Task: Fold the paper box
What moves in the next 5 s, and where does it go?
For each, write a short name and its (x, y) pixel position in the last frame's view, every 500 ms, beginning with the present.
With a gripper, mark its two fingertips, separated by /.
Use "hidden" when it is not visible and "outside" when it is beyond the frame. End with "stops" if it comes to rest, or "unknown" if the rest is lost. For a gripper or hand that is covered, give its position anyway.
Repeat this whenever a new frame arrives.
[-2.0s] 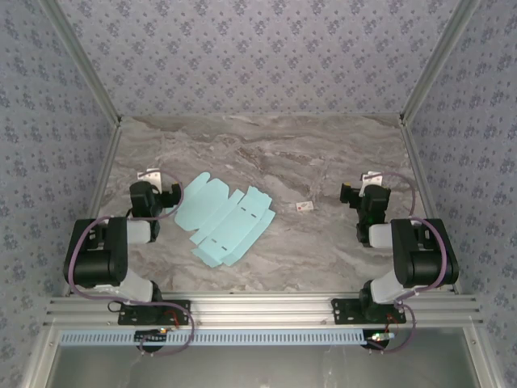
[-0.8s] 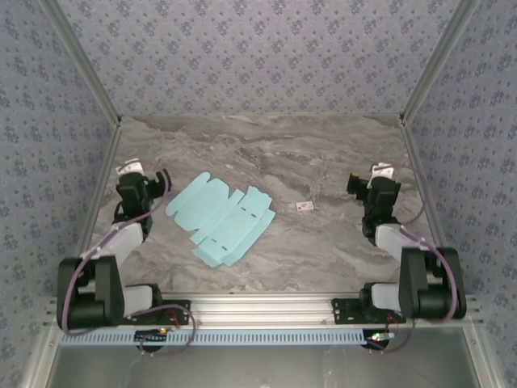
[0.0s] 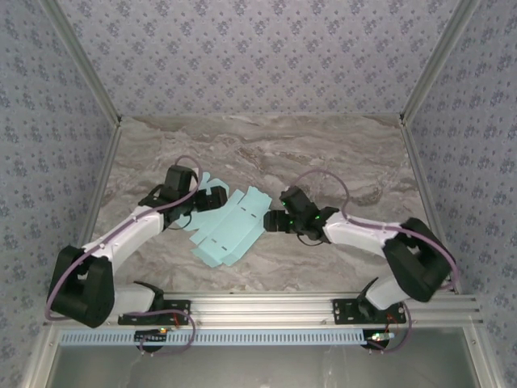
light blue paper box: (223, 219) (220, 219) (236, 185) (241, 178) (243, 181) (244, 182) (246, 181) (250, 176) (252, 172) stops
robot's left gripper: (198, 201)/(222, 195) (196, 196)/(221, 192) (199, 144)/(225, 148) (236, 125)/(247, 154) (252, 147)/(253, 163) (252, 154)/(253, 163) (250, 157)/(250, 158) (238, 146)/(238, 146) (239, 145)/(239, 146) (240, 144)/(241, 146) (237, 149)/(240, 157)
robot's right gripper: (268, 221)/(288, 221) (262, 218)/(265, 218) (277, 168)/(278, 168) (282, 161)/(283, 160) (285, 155)/(285, 155) (284, 155)/(284, 154) (283, 159)/(286, 150) (289, 165)/(293, 150) (290, 154)/(290, 150) (290, 152)/(290, 151) (292, 155)/(292, 155)

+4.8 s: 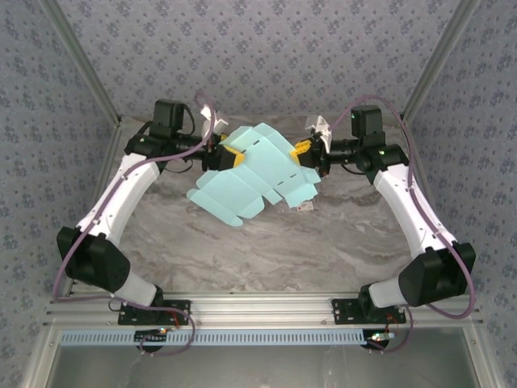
light blue paper box: (254, 173) (252, 172) (251, 171) (252, 170) (254, 172) (257, 176) (259, 175) (265, 172) (262, 175) (256, 195) (258, 199)
robot's left gripper: (240, 149)/(243, 157) (238, 149)/(239, 151) (239, 144)/(239, 144) (238, 141)/(238, 141) (241, 146)/(241, 146) (242, 148)/(242, 148) (241, 148)/(242, 148) (227, 143)/(234, 145) (209, 149)/(222, 151) (216, 177)/(230, 180) (248, 207)/(253, 209)
robot's right gripper: (291, 154)/(291, 154) (292, 152)/(292, 152) (283, 144)/(283, 143) (281, 141)/(282, 140) (286, 146)/(286, 146) (287, 149)/(288, 149) (289, 150)/(289, 150) (296, 158)/(296, 158) (293, 159)/(293, 159) (285, 175)/(286, 175) (285, 176)/(286, 176)

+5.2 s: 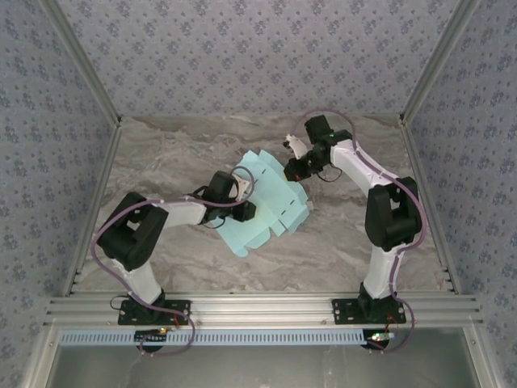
light blue paper box: (258, 201) (260, 205) (258, 205) (260, 204) (262, 203) (263, 202) (263, 202) (263, 200) (263, 200) (258, 197) (262, 186)
robot's left gripper: (250, 209)/(254, 211) (255, 205)/(259, 207) (256, 201)/(259, 201) (252, 201)/(257, 201) (242, 202)/(250, 202) (228, 217)/(235, 216) (228, 217)/(235, 216) (228, 214)/(235, 213) (228, 214)/(235, 213) (214, 189)/(226, 187) (207, 162)/(220, 162)
robot's right gripper: (286, 178)/(286, 178) (285, 181)/(286, 181) (276, 181)/(276, 181) (267, 184)/(268, 184) (270, 178)/(271, 178) (273, 177)/(273, 177) (271, 179)/(271, 178) (270, 177)/(271, 176) (271, 175)/(271, 175) (271, 171)/(271, 170) (282, 163)/(282, 163)

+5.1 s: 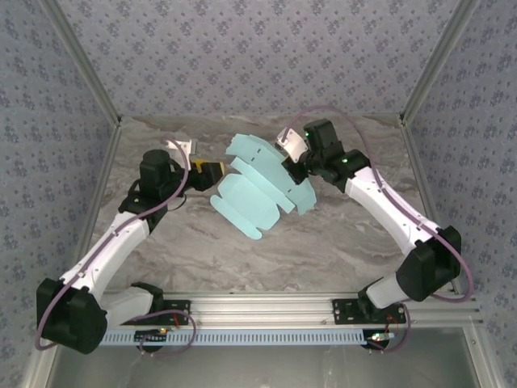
robot's left gripper: (210, 163)/(222, 165) (231, 162)/(244, 169) (229, 158)/(244, 167) (238, 165)/(246, 171) (242, 167)/(250, 174) (246, 173)/(253, 179) (249, 173)/(256, 181) (244, 159)/(252, 169) (243, 139)/(251, 149) (251, 146)/(255, 154) (259, 151)/(263, 160)

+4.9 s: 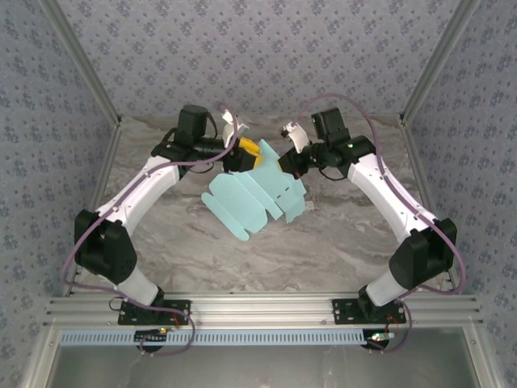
light blue paper box: (255, 190) (261, 189) (267, 197) (267, 202) (266, 202) (266, 200) (267, 199) (269, 198) (273, 198) (276, 199) (278, 201)
robot's left gripper: (259, 151)/(262, 159) (245, 153)/(252, 163) (201, 139)/(214, 145) (202, 158)/(214, 162) (204, 166)/(215, 170) (204, 172)/(214, 173) (212, 172)/(221, 173) (226, 176)/(233, 177) (234, 178)/(241, 181) (240, 181)/(246, 184) (245, 182)/(250, 186)
robot's right gripper: (277, 164)/(278, 163) (282, 164)/(282, 164) (281, 166)/(282, 166) (275, 171)/(275, 170) (268, 172)/(268, 172) (269, 171)/(269, 170) (269, 170)/(269, 169) (271, 169)/(271, 168) (275, 168)/(275, 168) (277, 169)/(277, 169) (279, 170)/(279, 169)

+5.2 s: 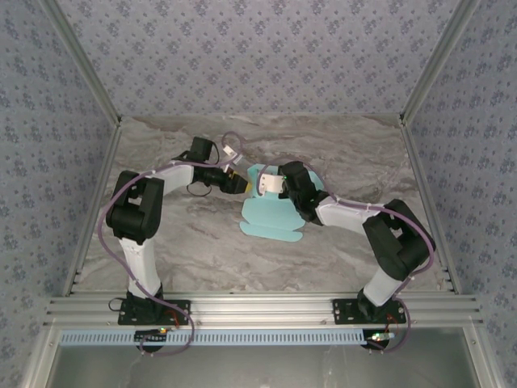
robot's left gripper: (247, 183)/(251, 187) (248, 182)/(252, 187) (224, 169)/(230, 172) (234, 173)/(241, 175) (250, 178)/(254, 181) (252, 181)/(256, 185) (254, 181)/(258, 185) stops

